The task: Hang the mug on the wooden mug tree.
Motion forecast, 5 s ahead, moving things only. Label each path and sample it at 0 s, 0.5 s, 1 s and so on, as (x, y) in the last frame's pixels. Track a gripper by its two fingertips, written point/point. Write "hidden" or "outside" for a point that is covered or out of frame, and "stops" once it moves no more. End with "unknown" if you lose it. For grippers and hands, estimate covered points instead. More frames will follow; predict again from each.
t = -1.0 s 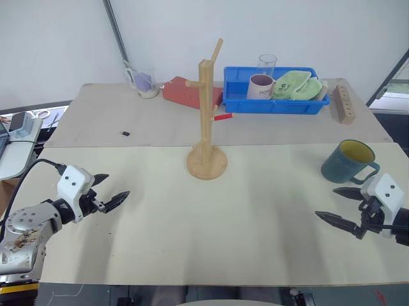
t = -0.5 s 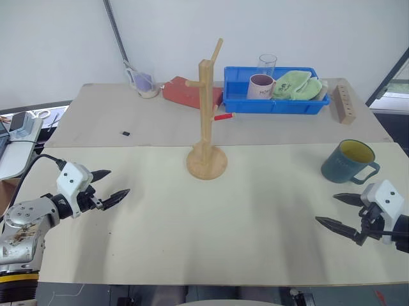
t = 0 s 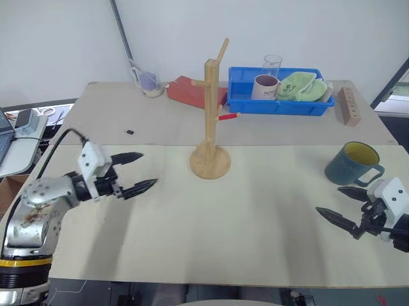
teal mug with yellow interior: (350, 162) (350, 162) (350, 162) (350, 162) (350, 163) (350, 166) (313, 156) (270, 143) (232, 132) (224, 136) (215, 139)
left gripper: (144, 154)/(158, 179) (236, 153)/(240, 191) (243, 158)/(246, 197) (244, 160)/(247, 199) (246, 157)/(248, 195) (243, 155)/(246, 193) (221, 147)/(227, 183) (197, 137)/(207, 170) (178, 129)/(192, 159) (169, 131)/(182, 160) (159, 132)/(173, 162)
right gripper: (337, 189)/(316, 208) (362, 185)/(328, 186) (382, 180)/(355, 178) (387, 172)/(366, 173) (381, 171)/(364, 174) (366, 177)/(359, 180) (322, 155)/(319, 159) (273, 127)/(271, 131) (229, 104)/(229, 109) (236, 97)/(235, 116) (243, 91)/(242, 124)

